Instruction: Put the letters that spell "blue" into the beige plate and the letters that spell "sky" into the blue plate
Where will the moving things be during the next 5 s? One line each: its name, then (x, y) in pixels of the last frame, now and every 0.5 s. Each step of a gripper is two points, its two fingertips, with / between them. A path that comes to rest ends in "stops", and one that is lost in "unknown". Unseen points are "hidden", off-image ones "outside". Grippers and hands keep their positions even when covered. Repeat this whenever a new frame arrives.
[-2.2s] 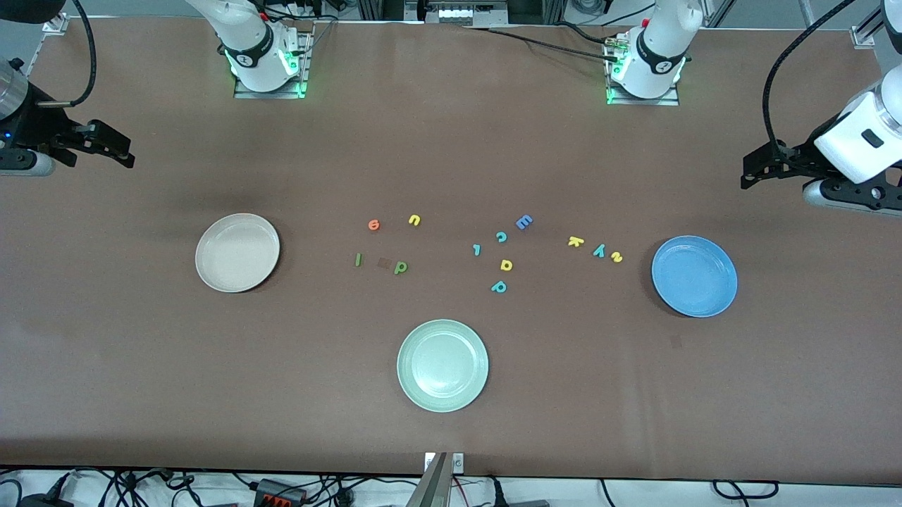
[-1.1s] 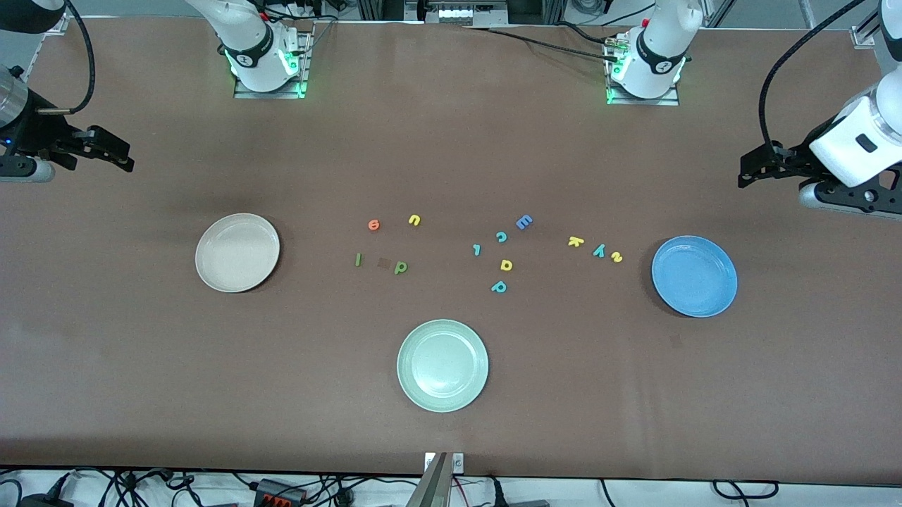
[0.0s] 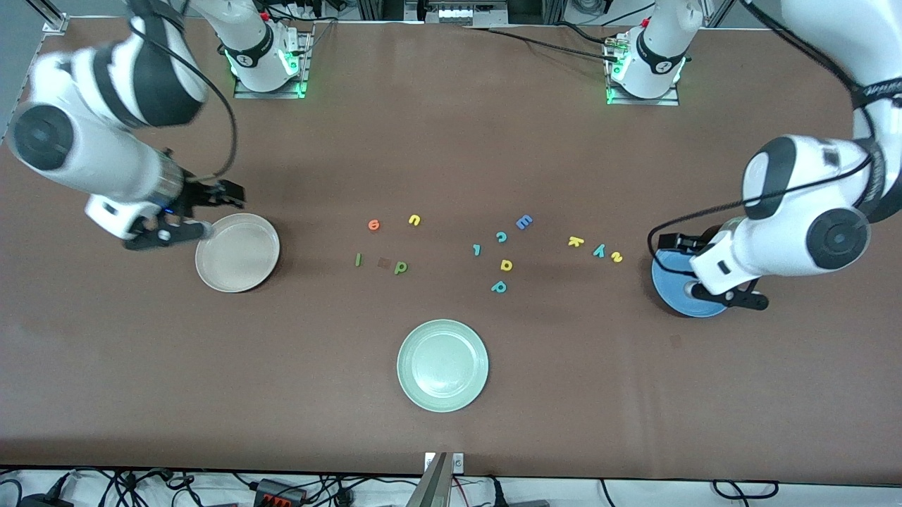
orange letter e: (374, 224) (374, 224) hidden hidden hidden hidden hidden hidden hidden (242, 261) (242, 261)
robot's left gripper: (663, 247)/(706, 255) (631, 271)/(663, 270) (622, 272)/(645, 270) (619, 268)/(637, 265) (613, 260)/(630, 256) (611, 257)/(627, 253) (610, 256)/(622, 253) (611, 256)/(619, 254) (617, 257)/(624, 256) (664, 266)/(673, 265) (662, 268)/(684, 267)
robot's right gripper: (194, 213)/(239, 206) (274, 231)/(314, 220) (333, 232)/(370, 222) (349, 231)/(378, 223) (360, 227)/(383, 222) (361, 227)/(380, 223) (366, 227)/(376, 224) (326, 248)/(337, 246) (235, 260)/(245, 259) (218, 264)/(239, 263) (247, 279)/(285, 273)

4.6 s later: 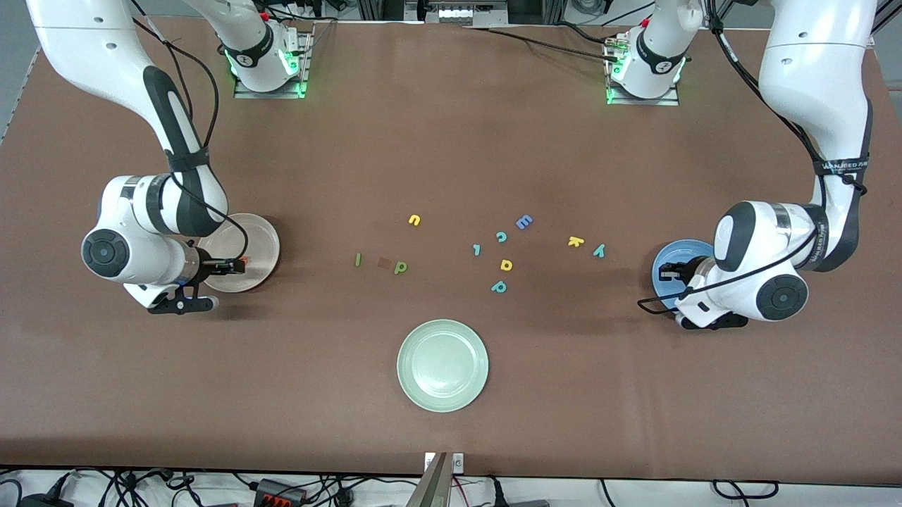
robot's left gripper: (668, 267)/(677, 266) (658, 268)/(687, 267) (601, 250)/(637, 254) (585, 241)/(619, 248) (592, 243)/(612, 248) (591, 247)/(609, 251) (597, 249)/(602, 251) (602, 251)/(607, 252) (634, 258)/(639, 259) (679, 268)/(685, 270) (654, 260)/(684, 270)
robot's right gripper: (208, 271)/(238, 269) (278, 274)/(317, 270) (335, 266)/(359, 265) (344, 263)/(364, 262) (348, 262)/(361, 261) (347, 265)/(351, 265) (269, 270)/(273, 271) (260, 248)/(263, 248) (244, 246)/(256, 247) (271, 267)/(309, 260) (332, 269)/(369, 267)

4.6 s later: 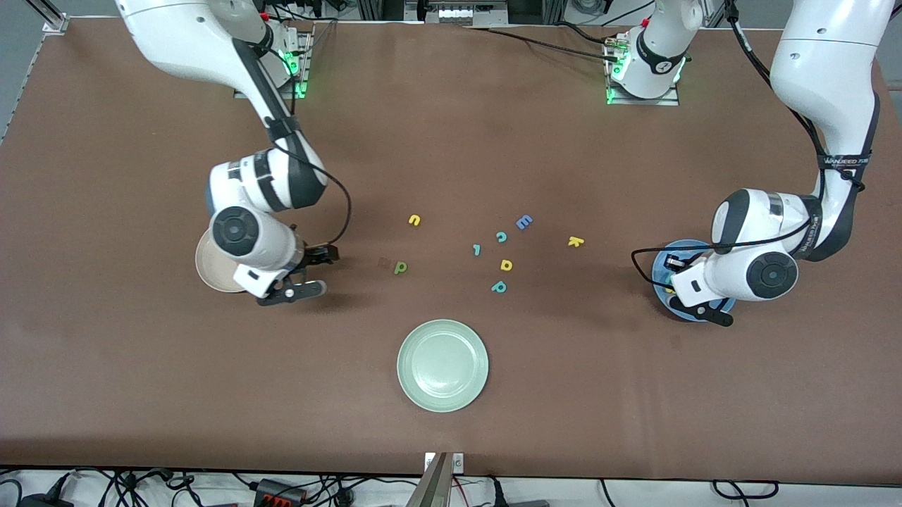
robot's left gripper: (674, 267)/(687, 271) (633, 254)/(669, 268) (588, 231)/(620, 250) (574, 222)/(604, 242) (571, 222)/(601, 242) (570, 224)/(600, 242) (570, 227)/(599, 244) (569, 231)/(591, 244) (569, 232)/(589, 244) (572, 233)/(590, 245) (580, 242)/(588, 247)
robot's right gripper: (290, 268)/(328, 261) (343, 266)/(381, 267) (388, 259)/(421, 267) (388, 265)/(412, 272) (391, 265)/(412, 272) (396, 268)/(406, 271) (363, 276)/(373, 279) (285, 266)/(296, 268) (238, 246)/(249, 247) (217, 244)/(228, 245) (207, 245)/(232, 246)

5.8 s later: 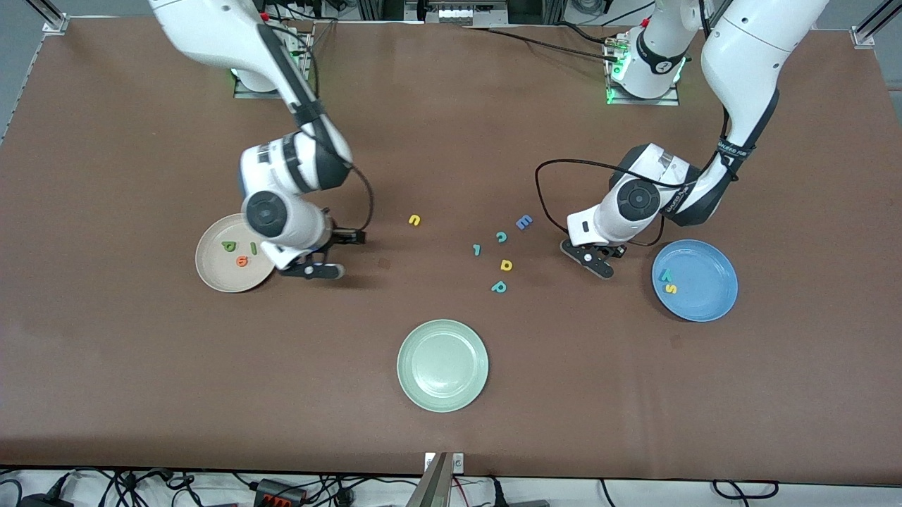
yellow letter u: (414, 220) hidden hidden hidden hidden hidden hidden hidden hidden hidden (261, 245)
robot's left gripper: (586, 243)/(593, 248) (586, 244)/(593, 248) (595, 244)/(602, 249) (591, 240)/(609, 251) (565, 236)/(591, 248) (562, 235)/(587, 247) (561, 238)/(582, 248) (565, 240)/(582, 249) (569, 242)/(582, 248) (589, 244)/(603, 251) (603, 246)/(620, 255)
robot's right gripper: (320, 238)/(356, 240) (389, 221)/(422, 230) (402, 218)/(428, 225) (409, 221)/(421, 224) (411, 226)/(420, 229) (362, 255)/(372, 257) (270, 250)/(280, 250) (245, 243)/(255, 243) (254, 242)/(264, 242) (245, 244)/(271, 244) (224, 257)/(261, 257)

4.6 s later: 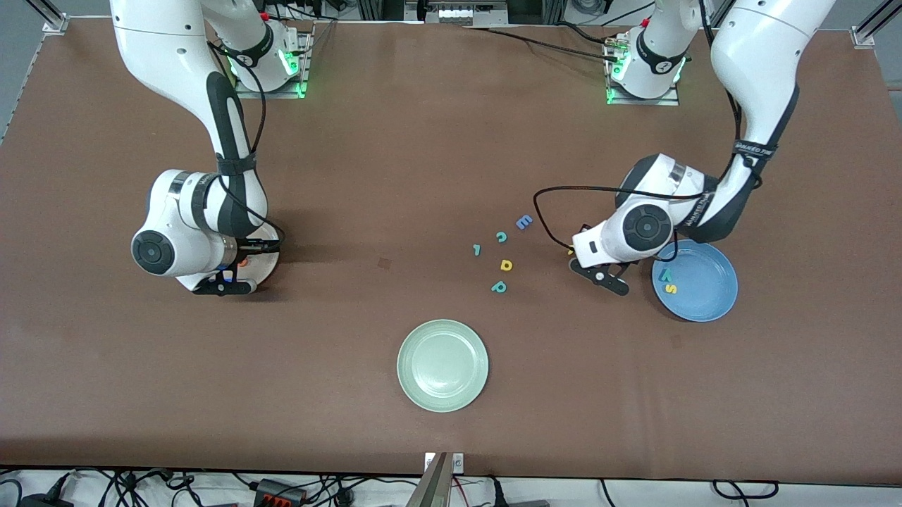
robot's left gripper: (594, 244)/(608, 252) (600, 245)/(617, 254) (571, 236)/(606, 249) (570, 238)/(607, 234) (574, 247)/(603, 229) (551, 240)/(570, 221) (558, 247)/(571, 230) (561, 256)/(574, 238) (560, 255)/(573, 237) (561, 255)/(574, 237) (568, 257)/(578, 241)
robot's right gripper: (242, 245)/(272, 245) (219, 258)/(257, 258) (205, 263)/(245, 263) (187, 270)/(230, 270) (177, 272)/(221, 274) (157, 264)/(207, 265) (73, 241)/(127, 244) (25, 216)/(84, 221) (48, 199)/(104, 202) (54, 191)/(109, 193) (53, 190)/(109, 192)

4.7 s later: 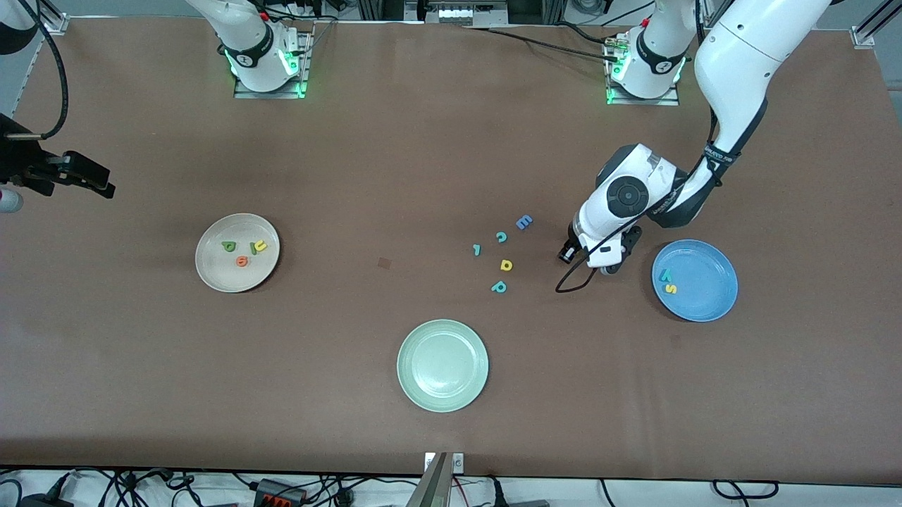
yellow letter k: hidden hidden (572, 248) (534, 210) (534, 210) hidden hidden hidden hidden hidden hidden
blue letter m: (523, 221) (523, 221) (522, 221) (504, 211) stops
robot's left gripper: (563, 255)/(574, 239) (569, 258)/(580, 242) (570, 257)/(581, 242) (572, 253)/(576, 248) (566, 246)/(570, 241) (540, 207)/(556, 200) (530, 208)/(550, 206) (522, 208)/(541, 208) (527, 212)/(541, 212) (555, 221)/(564, 220) (631, 246)/(642, 248)
robot's right gripper: (54, 191)/(110, 193) (54, 190)/(109, 192) (60, 190)/(115, 192) (68, 189)/(123, 190) (69, 173)/(123, 175) stops

